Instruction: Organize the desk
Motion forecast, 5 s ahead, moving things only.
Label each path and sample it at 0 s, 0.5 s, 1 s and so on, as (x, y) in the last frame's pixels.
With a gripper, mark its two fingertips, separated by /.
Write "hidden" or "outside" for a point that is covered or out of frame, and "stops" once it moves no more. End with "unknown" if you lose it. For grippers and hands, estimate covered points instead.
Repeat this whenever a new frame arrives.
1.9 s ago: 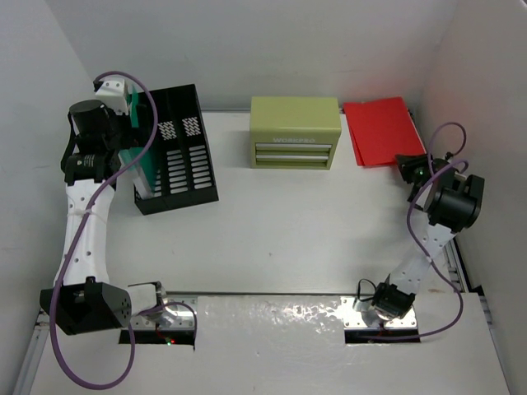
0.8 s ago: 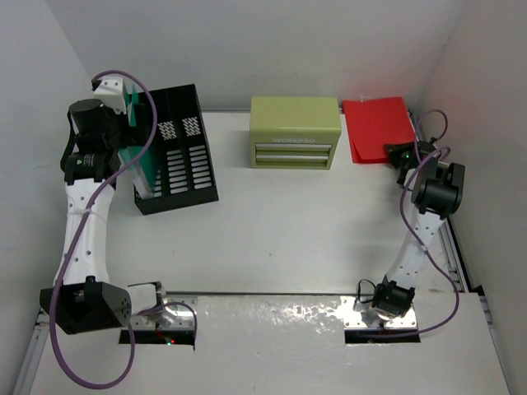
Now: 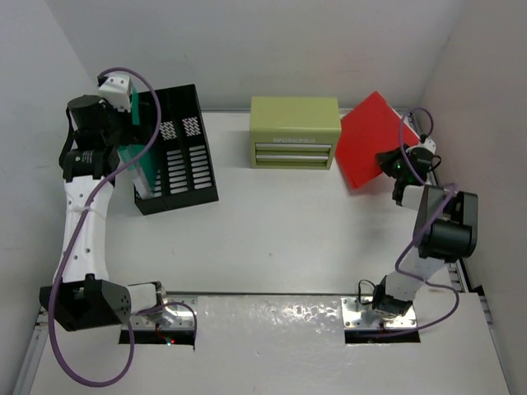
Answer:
red folder: (375, 141) (401, 161) (396, 190) (390, 217) (351, 246) (334, 259) (334, 259) (334, 259) (334, 259) (333, 258) (331, 254)
robot's left gripper: (114, 120)/(148, 125) (141, 123)/(172, 137) (178, 133)/(202, 154) (235, 145)/(249, 172) (288, 166)/(295, 195) (284, 207)/(288, 232) (273, 220)/(278, 245) (268, 241)/(268, 266) (277, 255)/(271, 284) (283, 252)/(281, 274) (268, 239)/(270, 262)
robot's right gripper: (379, 155)/(379, 155) (406, 162)/(406, 162) (411, 172)/(411, 172) (396, 178)/(396, 178) (380, 186)/(380, 186) (362, 203)/(372, 204) (343, 202)/(362, 207) (330, 198)/(346, 200) (326, 204)/(338, 205) (336, 204)/(340, 204) (341, 199)/(341, 199)

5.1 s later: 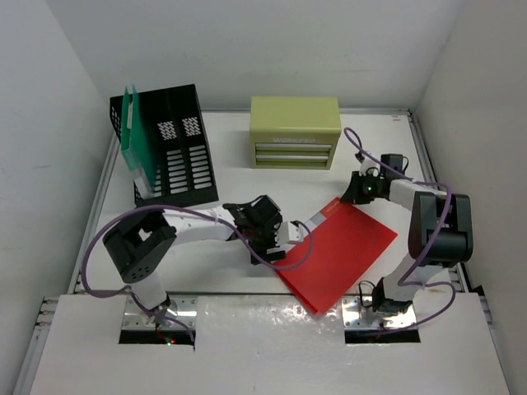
red folder: (331, 253) (335, 255) (330, 250) (314, 255) (309, 258) (306, 261) (301, 264) (302, 265) (299, 270) (297, 271) (297, 264)
robot's left gripper: (268, 239)/(269, 263) (278, 240)/(276, 265) (267, 254)/(267, 256) (272, 235)/(272, 236) (283, 214)/(286, 225) (284, 222)/(291, 242) (290, 223)/(297, 242) (295, 225)/(300, 240) stops
robot's right gripper: (341, 201)/(341, 201) (337, 202)/(337, 202) (339, 196)/(339, 196) (327, 207)/(336, 208) (327, 212)/(341, 215) (329, 219)/(333, 220) (329, 220)/(329, 220) (322, 215)/(329, 217) (317, 218)/(318, 218) (317, 219)/(317, 219) (320, 208)/(320, 208)

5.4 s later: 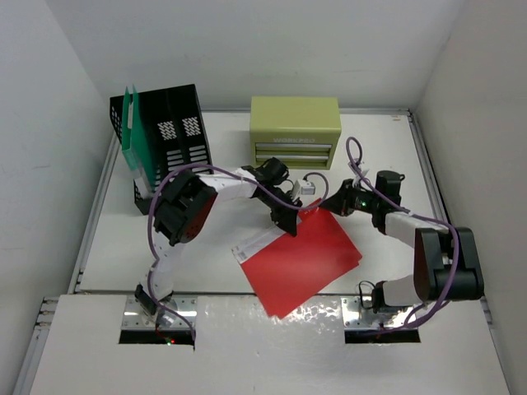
red folder: (297, 258) (293, 242) (284, 213) (279, 209) (260, 187) (212, 127) (153, 106) (148, 109) (154, 122) (160, 135) (160, 132)
robot's left gripper: (296, 234)/(297, 236) (291, 222)/(293, 225) (284, 198)/(285, 203) (277, 193)/(278, 198) (266, 177)/(269, 183) (204, 118)/(210, 121) (140, 101)/(148, 102) (132, 107)/(140, 106) (146, 116)/(153, 115) (155, 130)/(161, 130) (157, 129)/(163, 129)
robot's right gripper: (320, 203)/(320, 203) (340, 190)/(361, 190) (358, 196)/(384, 201) (361, 203)/(388, 210) (360, 208)/(387, 215) (361, 210)/(388, 217) (359, 210)/(386, 216) (357, 214)/(385, 219) (359, 215)/(386, 220) (359, 218)/(387, 224) (360, 221)/(388, 226)

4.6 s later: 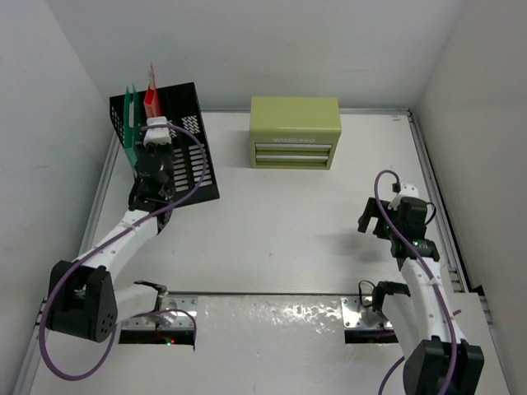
red folder: (159, 134) (161, 132) (161, 128) (158, 124) (153, 116) (157, 119) (170, 134) (174, 140) stops
green folder: (138, 141) (142, 137) (140, 137) (138, 137) (131, 138) (132, 137) (134, 140) (138, 148) (143, 151) stops
robot's left gripper: (155, 130)/(161, 130) (157, 129)/(163, 128) (156, 129)/(162, 129) (145, 130)/(151, 128) (146, 125)/(152, 123) (148, 124)/(154, 123) (156, 140)/(178, 138) (140, 96)/(176, 98) (109, 84)/(153, 89) (49, 114)/(94, 110) (53, 164)/(91, 155)
robot's right gripper: (360, 219)/(388, 225) (356, 217)/(380, 221) (250, 170)/(271, 160) (206, 163)/(217, 158) (215, 164)/(215, 164) (215, 164)/(215, 164) (217, 166)/(217, 166) (215, 171)/(218, 169) (205, 167)/(224, 160) (277, 132)/(308, 125) (380, 179)/(411, 188)

